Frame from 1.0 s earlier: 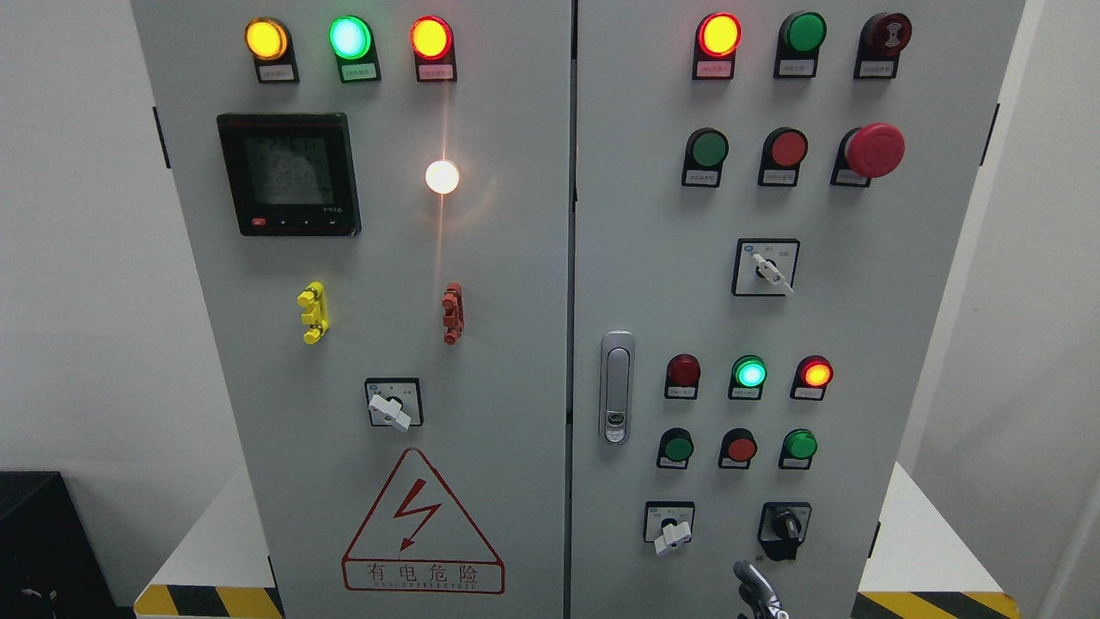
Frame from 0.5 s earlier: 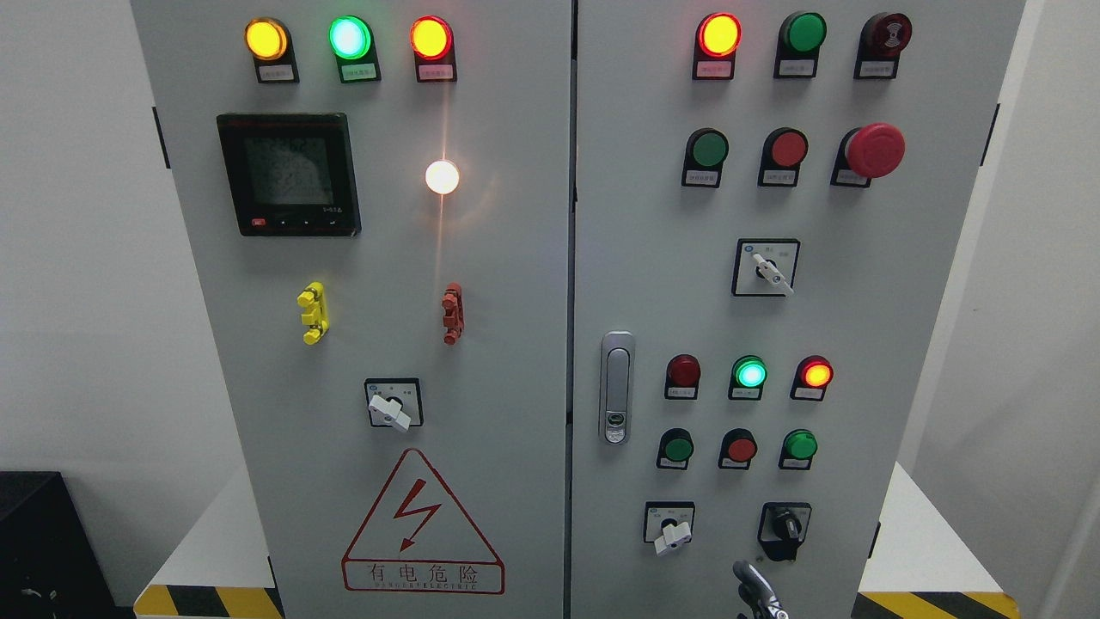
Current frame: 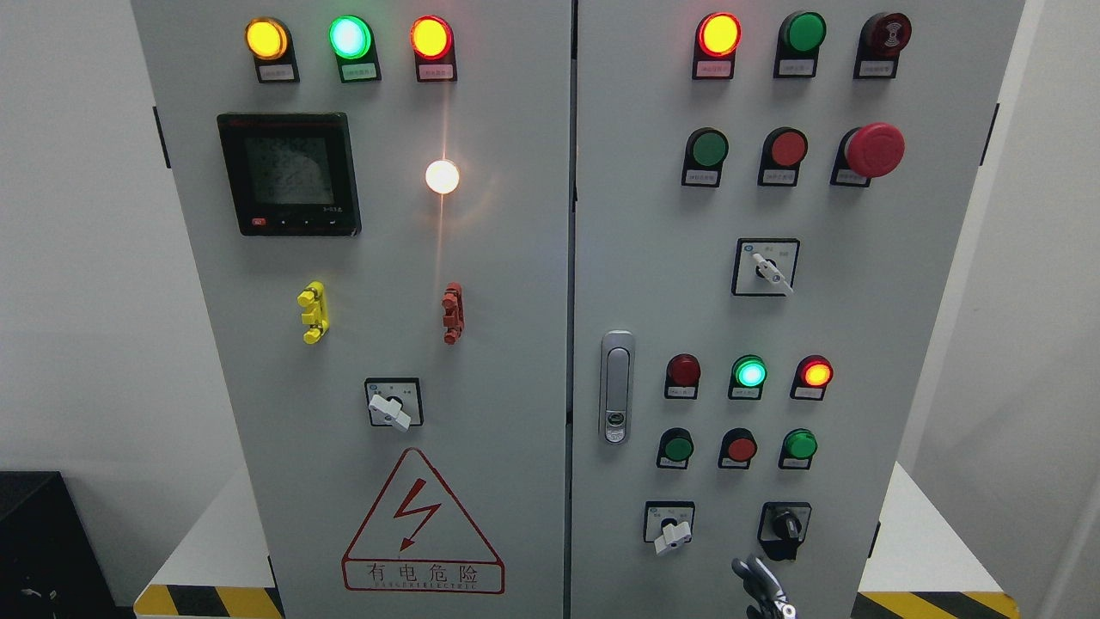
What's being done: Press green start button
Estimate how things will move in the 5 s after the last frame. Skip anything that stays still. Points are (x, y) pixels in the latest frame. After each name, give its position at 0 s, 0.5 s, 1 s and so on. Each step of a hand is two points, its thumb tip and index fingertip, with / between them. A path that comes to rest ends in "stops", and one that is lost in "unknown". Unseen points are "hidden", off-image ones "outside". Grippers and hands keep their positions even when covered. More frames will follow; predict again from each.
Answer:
right robot hand: (744, 617)/(736, 562) (719, 617)/(765, 533) (698, 603)/(746, 510) (678, 589)/(727, 487) (662, 574)/(710, 469) (653, 561)/(697, 460) (645, 547)/(683, 451) (641, 543)/(681, 447) (641, 543)/(680, 447) (641, 545)/(675, 451) (660, 570)/(698, 470)

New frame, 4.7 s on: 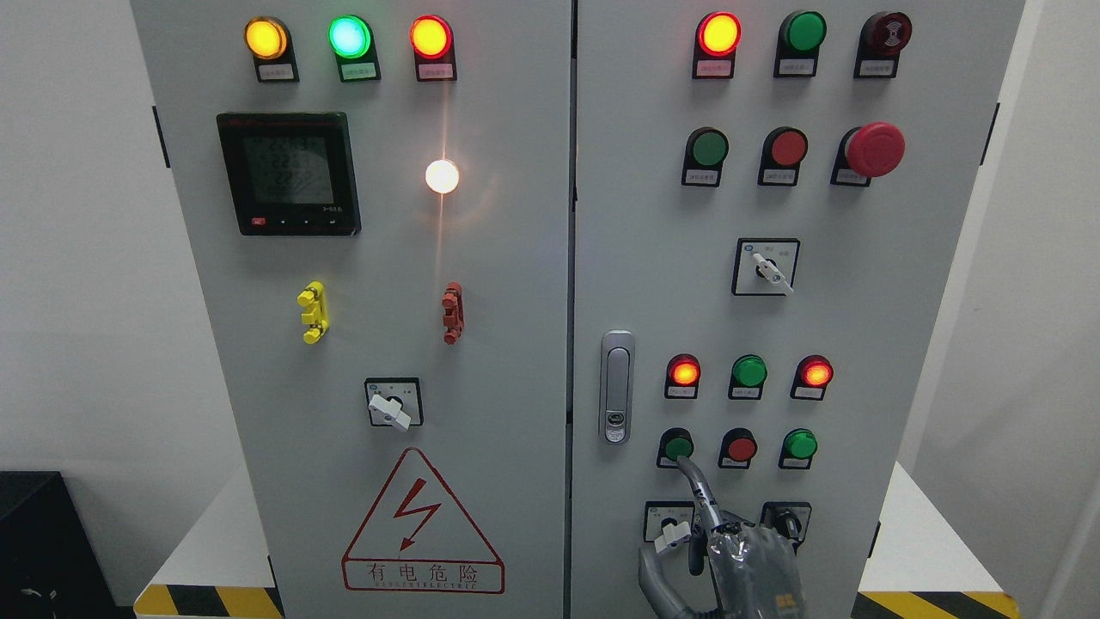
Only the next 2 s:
right robot hand: (646, 550)/(679, 459) (672, 588)/(715, 480) (709, 607)/(745, 494) (745, 599)/(748, 492) (746, 595)/(736, 487)

